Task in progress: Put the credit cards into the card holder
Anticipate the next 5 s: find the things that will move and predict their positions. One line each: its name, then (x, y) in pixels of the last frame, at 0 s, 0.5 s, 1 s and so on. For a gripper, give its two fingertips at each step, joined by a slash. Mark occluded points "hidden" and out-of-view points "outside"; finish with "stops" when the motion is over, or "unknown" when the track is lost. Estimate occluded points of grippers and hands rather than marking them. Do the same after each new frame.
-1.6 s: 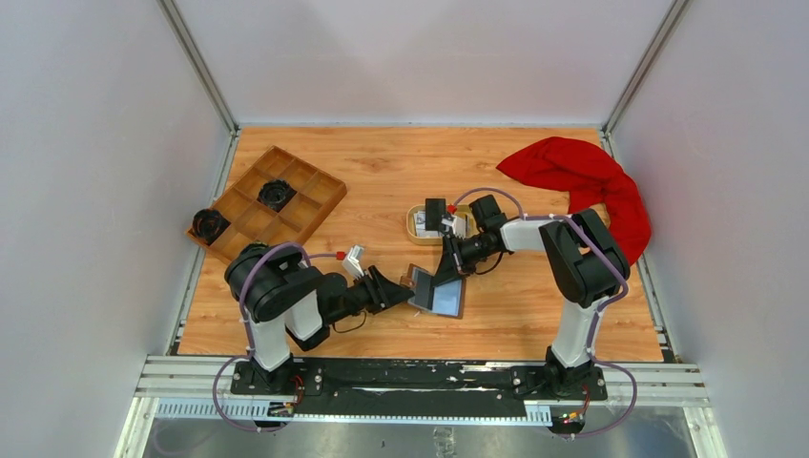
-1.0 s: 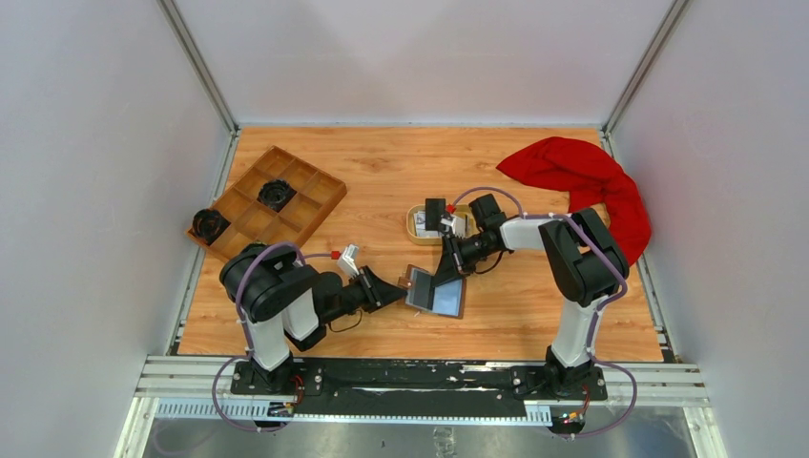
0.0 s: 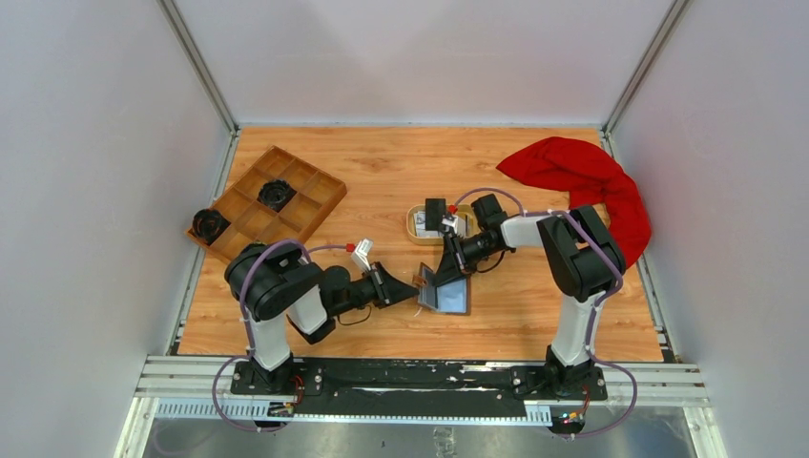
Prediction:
robot's right gripper: (433, 283)/(437, 284) (439, 282)/(443, 283) (445, 281)/(449, 282) (450, 279)/(454, 278) (446, 288)/(452, 289) (439, 281)/(443, 284) (445, 275)/(451, 274) (436, 299)/(438, 279) (436, 310)/(433, 285) stops

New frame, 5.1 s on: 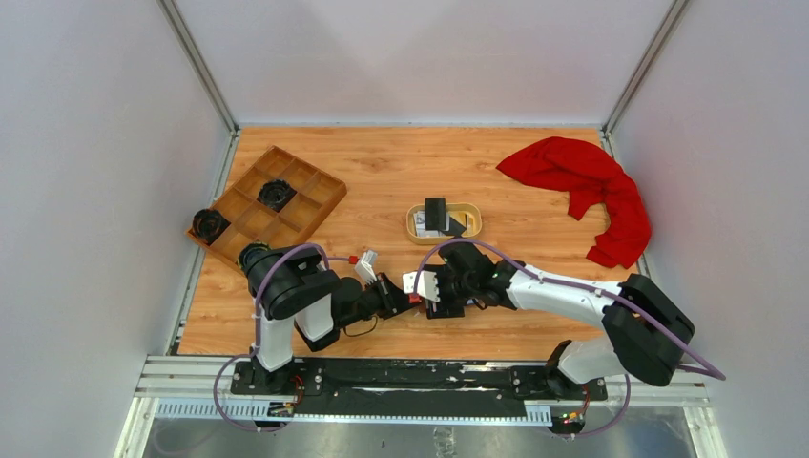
robot's left gripper: (421, 299)/(421, 299) (421, 299)/(421, 299) (421, 299)/(421, 299) (421, 298)/(421, 298) (419, 298)/(419, 298) (419, 299)/(419, 299) (400, 293)/(405, 291) (394, 240)/(412, 244) (398, 225)/(421, 229) (395, 235)/(417, 237) (389, 243)/(412, 244)
robot's right gripper: (437, 309)/(434, 283) (437, 307)/(434, 281) (438, 308)/(435, 282) (439, 301)/(439, 279) (443, 296)/(444, 278) (438, 300)/(439, 281) (437, 292)/(438, 272) (452, 218)/(459, 205) (442, 210)/(451, 207) (439, 210)/(449, 210) (435, 210)/(442, 209)

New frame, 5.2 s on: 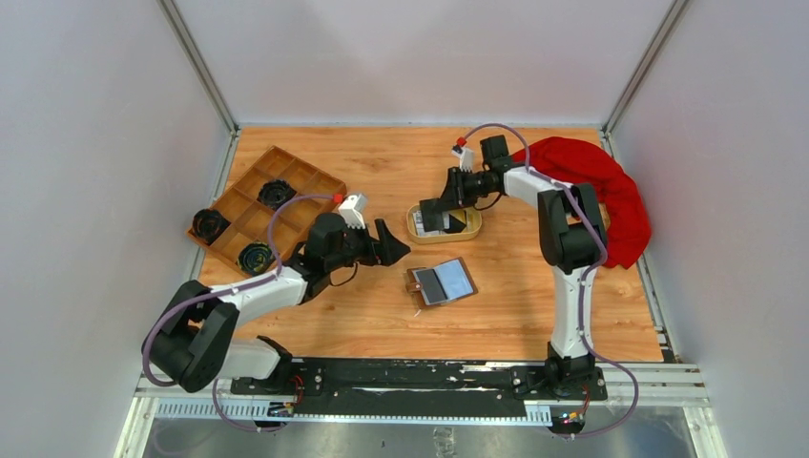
black credit card: (431, 215) (428, 214) (440, 203) (456, 269) (459, 281) (461, 289) (457, 286) (437, 280) (432, 283) (429, 281) (426, 280)
robot's left gripper: (386, 246)/(409, 248) (384, 245)/(406, 247) (380, 235)/(398, 257) (396, 256)/(407, 301) (435, 274)/(441, 310) (456, 287)/(457, 295) (449, 277)/(449, 277) (434, 277)/(434, 277) (428, 279)/(428, 279) (417, 273)/(417, 273) (420, 274)/(420, 274)
robot's right gripper: (435, 210)/(438, 209) (433, 210)/(433, 210) (448, 196)/(448, 196) (468, 266)/(468, 266) (473, 287)/(473, 287) (471, 286)/(471, 286) (472, 290)/(464, 264) (463, 253)/(463, 251) (459, 262)/(459, 262) (458, 264)/(458, 264) (458, 270)/(458, 270)

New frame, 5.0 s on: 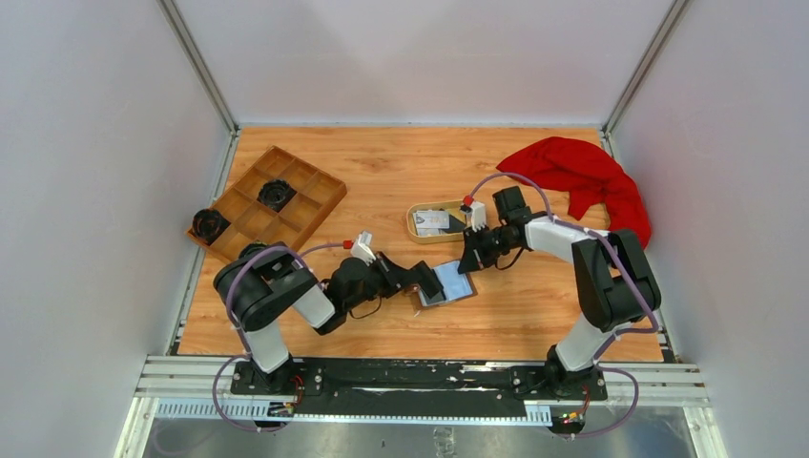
black credit card: (426, 280) (427, 280) (430, 282) (435, 286) (437, 289) (438, 289) (439, 290) (440, 290) (443, 291) hidden hidden
robot's left gripper: (419, 274)/(419, 274) (419, 276)/(419, 276) (424, 277)/(424, 277) (428, 281)/(428, 281) (432, 284)/(432, 284) (432, 287)/(432, 287) (438, 284)/(438, 284) (437, 285)/(440, 282) (437, 285)/(448, 275) stops
robot's right gripper: (459, 270)/(459, 270) (463, 270)/(463, 269) (463, 270)/(463, 270) (462, 271)/(463, 270) (462, 271)/(462, 271) (462, 271)/(462, 271) (461, 271)/(462, 271) (460, 268)/(468, 263) (454, 269)/(456, 260) (440, 304)/(439, 303) (434, 307)/(434, 306)

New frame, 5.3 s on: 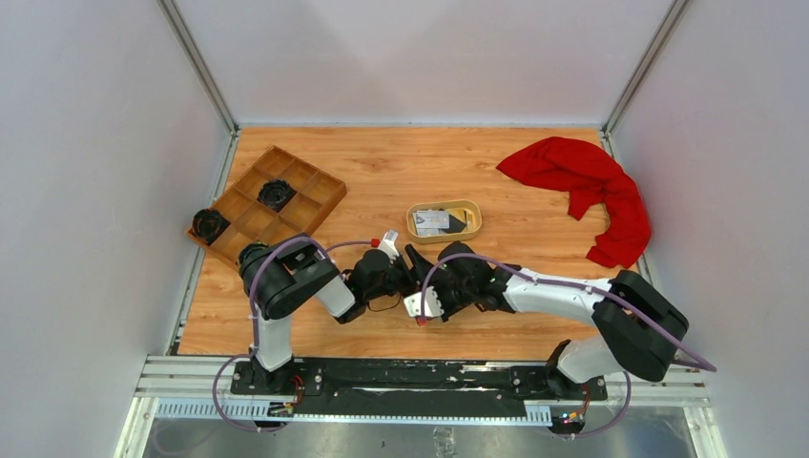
robot's left gripper: (438, 285)/(449, 274) (438, 285)/(448, 274) (437, 285)/(448, 273) (433, 282)/(447, 272) (409, 254)/(429, 255) (374, 278)/(396, 280) (395, 290)/(411, 288) (407, 291)/(417, 288) (416, 290)/(419, 289) stops
robot's right gripper: (432, 300)/(432, 299) (434, 294)/(434, 293) (441, 289)/(441, 289) (453, 281)/(453, 279) (454, 274)/(455, 263) (455, 284)/(458, 277) (434, 289)/(437, 286) (427, 294)/(431, 291) (425, 298)/(429, 296) (423, 301)/(426, 300) (427, 294)/(427, 294)

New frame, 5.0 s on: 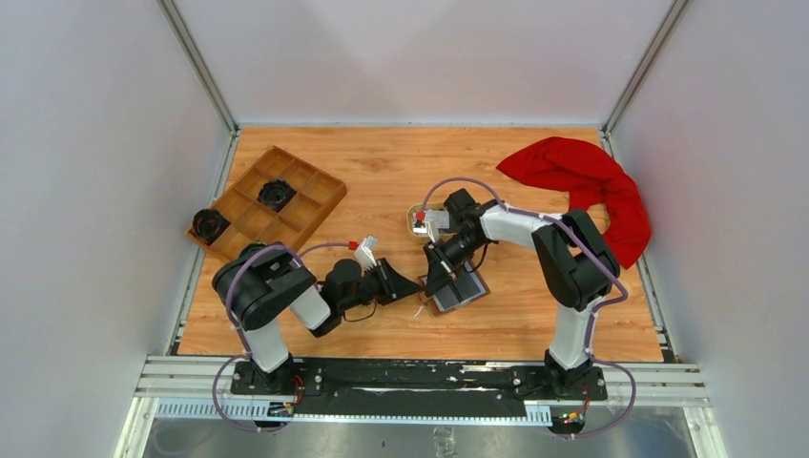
brown leather card holder: (456, 288) (479, 274) (492, 264) (490, 264) (488, 263) (479, 267) (458, 279) (459, 285) (466, 294) stops
black credit card: (469, 285) (489, 273) (500, 266) (497, 264) (494, 263) (486, 266) (460, 278) hidden hidden hidden hidden
robot's left gripper: (419, 286)/(421, 286) (411, 276)/(422, 275) (440, 281)/(458, 288) (454, 282)/(479, 284) (460, 273)/(475, 272) (457, 275)/(458, 275) (438, 268)/(441, 269) (434, 273)/(454, 284) (419, 261)/(450, 277) (431, 287)/(459, 290) (451, 292)/(471, 290)
robot's right gripper: (427, 294)/(427, 294) (459, 276)/(459, 276) (473, 264)/(473, 264) (469, 258)/(469, 258) (467, 257)/(467, 257) (458, 258)/(458, 258) (457, 262)/(457, 262) (481, 274)/(481, 274) (496, 291)/(496, 291) stops

